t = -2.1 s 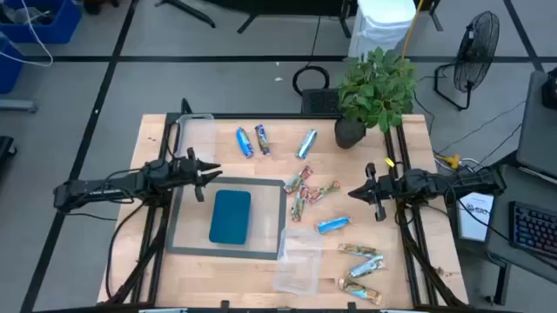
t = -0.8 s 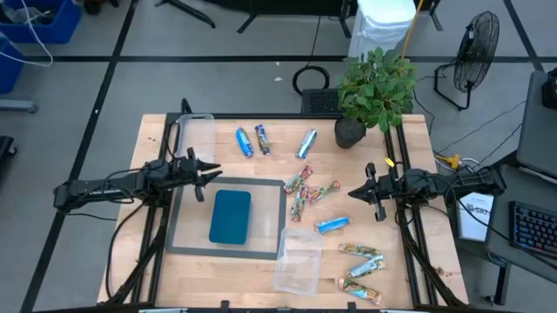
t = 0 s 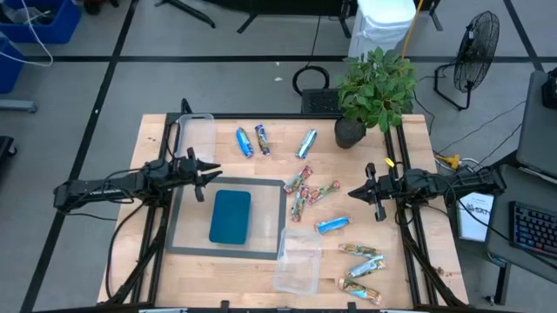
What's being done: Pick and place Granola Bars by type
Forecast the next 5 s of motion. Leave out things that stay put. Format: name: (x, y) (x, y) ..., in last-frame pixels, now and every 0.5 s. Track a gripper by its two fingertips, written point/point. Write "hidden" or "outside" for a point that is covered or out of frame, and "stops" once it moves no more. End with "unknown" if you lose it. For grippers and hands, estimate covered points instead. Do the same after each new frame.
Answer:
robot's right gripper: (347, 195)/(347, 195) (347, 195)/(347, 195) (347, 195)/(347, 195) (347, 195)/(347, 195) (347, 195)/(347, 195) (349, 193)/(349, 193) (347, 192)/(347, 192) (346, 206)/(346, 206) (345, 220)/(345, 218) stops

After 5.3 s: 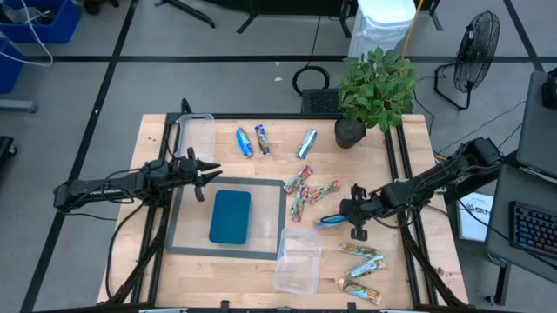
blue granola bar: (332, 221) (320, 201) (302, 188) (296, 184) (294, 183) (293, 185) stops
robot's left gripper: (221, 166)/(222, 172) (221, 166)/(222, 172) (219, 161)/(221, 167) (222, 172)/(222, 179) (250, 180)/(249, 187) (274, 194)/(272, 203) (278, 183)/(276, 202) (286, 183)/(284, 199) (290, 182)/(288, 197) (289, 183)/(287, 197) (288, 191)/(288, 192)
robot's right gripper: (344, 217)/(344, 216) (331, 194)/(331, 194) (308, 184)/(308, 184) (298, 182)/(298, 182) (296, 181)/(296, 181) (296, 183)/(296, 183) stops

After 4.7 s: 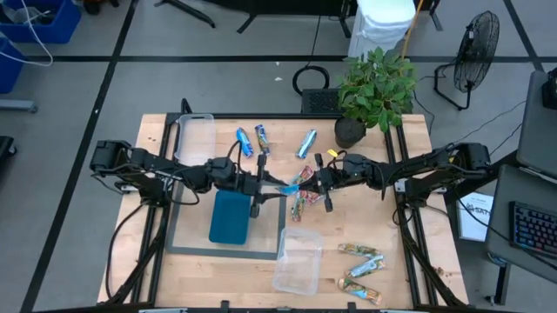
blue granola bar: (292, 188) (291, 188) (283, 185) (254, 163) (214, 140) (197, 138) (192, 137) hidden hidden hidden (201, 145)
robot's left gripper: (289, 186)/(287, 195) (287, 194)/(287, 194) (287, 191)/(287, 191) (257, 161)/(257, 162) (210, 130)/(210, 130) (197, 129)/(197, 130) (191, 129)/(191, 129) (184, 133)/(184, 133) (186, 134)/(188, 135) (206, 137)/(212, 142) (240, 188)/(236, 197)
robot's right gripper: (296, 186)/(296, 186) (296, 186)/(296, 186) (298, 192)/(296, 180) (312, 185)/(312, 169) (316, 184)/(316, 168) (319, 184)/(319, 169) (336, 174)/(337, 161) (341, 173)/(343, 161) stops

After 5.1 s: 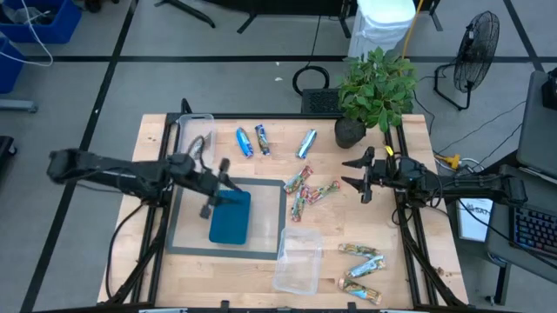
blue and green granola bar: (359, 250) (359, 250) (359, 250) (359, 250) (357, 248) (355, 245) (342, 232) (325, 216) (309, 200) (305, 197) (305, 197)
robot's left gripper: (246, 195)/(243, 204) (255, 195)/(252, 204) (255, 193)/(252, 203) (255, 193)/(252, 203) (255, 194)/(252, 203) (255, 193)/(252, 203) (255, 192)/(253, 202) (256, 183)/(255, 193) (275, 185)/(273, 194) (298, 195)/(294, 205) (303, 188)/(301, 198)
robot's right gripper: (341, 176)/(342, 164) (345, 208)/(342, 197) (349, 249)/(347, 239) (346, 256)/(346, 246) (346, 256)/(346, 247) (340, 243)/(340, 242) (322, 207)/(322, 207) (303, 193)/(303, 193) stops

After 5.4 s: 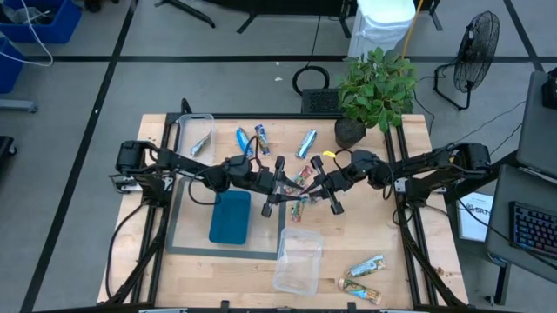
blue and green granola bar: (305, 197) (304, 197) (299, 194) (279, 183) (250, 165) (232, 156) (212, 136) (182, 120) (173, 116) (185, 131) (195, 144)
robot's left gripper: (303, 189)/(301, 198) (301, 198)/(301, 198) (297, 197)/(297, 197) (275, 181)/(275, 181) (241, 161)/(241, 161) (226, 153)/(226, 153) (206, 131)/(206, 131) (177, 115)/(177, 115) (170, 103)/(170, 103) (188, 115)/(189, 115) (200, 129)/(200, 129)
robot's right gripper: (300, 195)/(300, 195) (301, 196)/(300, 195) (311, 200)/(306, 187) (331, 179)/(331, 167) (341, 172)/(342, 162) (342, 174)/(343, 165) stops

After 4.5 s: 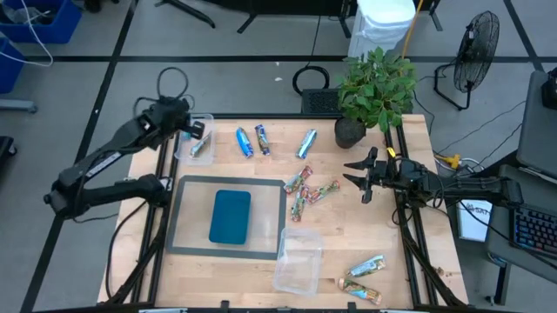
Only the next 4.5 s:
blue and green granola bar: (185, 131) (195, 144) (204, 148) (198, 143) (193, 139) (198, 146) (201, 151) (202, 153) (201, 151) (206, 153)
clear plastic container: (195, 139) (195, 139) (198, 140) (198, 139) (198, 139) (199, 141) (200, 142) (202, 143) (204, 143) (207, 143)
robot's left gripper: (188, 115)/(189, 115) (200, 129)/(200, 129) (209, 134)/(209, 134) (197, 126)/(197, 126) (191, 120)/(191, 120) (204, 135)/(204, 135) (212, 143)/(212, 144) (211, 142)/(212, 143) (211, 138)/(218, 144) (222, 129)/(226, 135)

